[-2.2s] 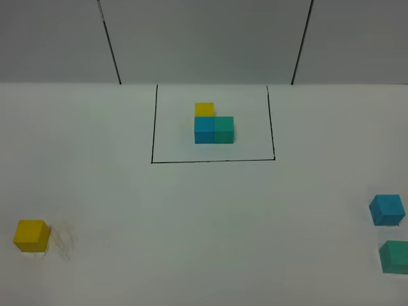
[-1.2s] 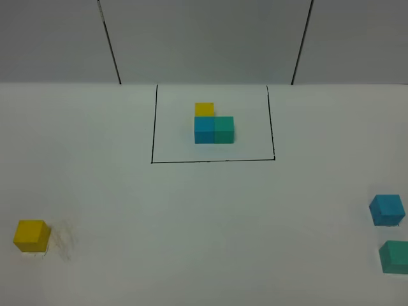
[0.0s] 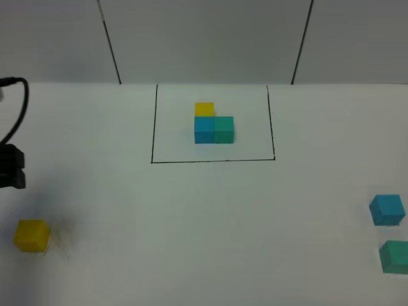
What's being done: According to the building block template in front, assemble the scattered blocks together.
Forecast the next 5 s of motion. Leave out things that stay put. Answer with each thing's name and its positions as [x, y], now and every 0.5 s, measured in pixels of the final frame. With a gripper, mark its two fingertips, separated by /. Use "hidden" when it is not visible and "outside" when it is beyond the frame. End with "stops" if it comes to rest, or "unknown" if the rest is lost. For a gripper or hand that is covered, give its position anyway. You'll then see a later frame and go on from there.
yellow cube: [32, 236] [32, 236] [32, 236] [32, 236] [38, 229] [82, 192] [160, 186] [196, 185] [203, 189] [209, 192] [209, 192]
left gripper: [20, 186]/[0, 187] [38, 213]/[4, 214] [51, 234]/[8, 234] [51, 235]/[11, 235] [49, 230]/[25, 228] [85, 199]/[78, 186] [161, 194]/[160, 177] [196, 194]/[197, 175] [203, 199]/[204, 178] [210, 202]/[211, 180] [194, 174]/[198, 148]

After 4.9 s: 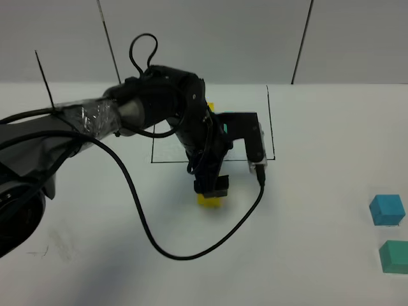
left gripper: [215, 194]/[215, 166] [127, 112]/[143, 92] outside outside outside outside outside outside outside outside outside

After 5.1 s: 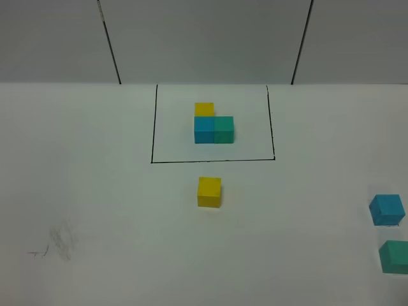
blue cube: [387, 210] [387, 210] [387, 210] [387, 210] [387, 210] [387, 210] [387, 210] [380, 203] [359, 184] hidden [213, 235]
right gripper: outside [395, 207]/[407, 207] [389, 218]/[407, 217] [379, 222]/[407, 221] [367, 213]/[407, 212] [369, 213]/[405, 211] [374, 215]/[403, 213] [370, 209]/[394, 207] [329, 201]/[354, 200] [250, 235]/[277, 236] [199, 237]/[227, 237]

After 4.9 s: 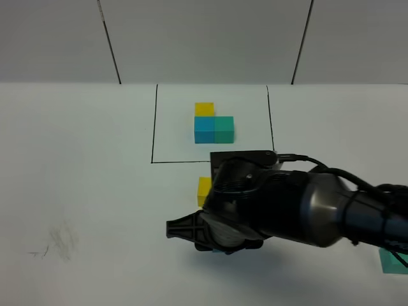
blue cube: [222, 235] [196, 233] [200, 229] [203, 223] [206, 217] [206, 213] [204, 210] [203, 210] [205, 211] stops
right gripper: [208, 237]/[236, 237] [182, 236]/[210, 235] [186, 231]/[214, 231] [189, 225]/[217, 225] [193, 218]/[219, 219] [193, 215]/[219, 215] [191, 213]/[218, 212] [190, 213]/[217, 211] [188, 212]/[222, 209] [184, 208]/[234, 201] [200, 196]/[251, 183]

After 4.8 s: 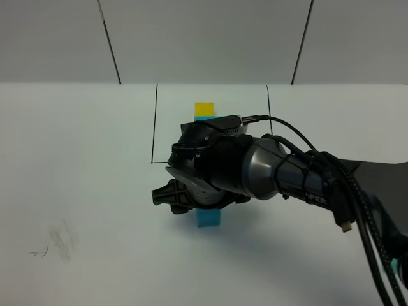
right gripper: [184, 207]/[238, 198] [224, 180]/[270, 161] [367, 130]/[397, 113] outside outside outside [398, 246]/[407, 245] [381, 244]/[407, 242] [376, 252]/[407, 250] [378, 259]/[407, 257] [385, 261]/[407, 259]

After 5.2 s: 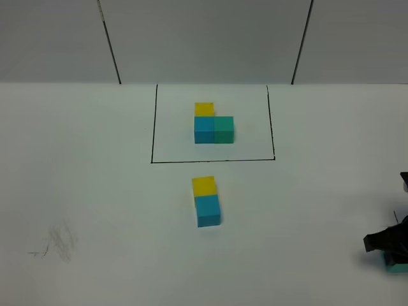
green cube: [400, 256] [344, 204] [289, 200] [259, 196] [243, 201] [237, 200] [233, 200] [231, 204] [229, 206] stops
right gripper: [389, 261]/[407, 259] [342, 214]/[353, 196] [291, 211]/[292, 190] [263, 207]/[260, 186] [249, 212]/[244, 191] [242, 211]/[237, 190] [239, 211]/[234, 190] [237, 215]/[233, 194] [235, 216]/[230, 196] stops

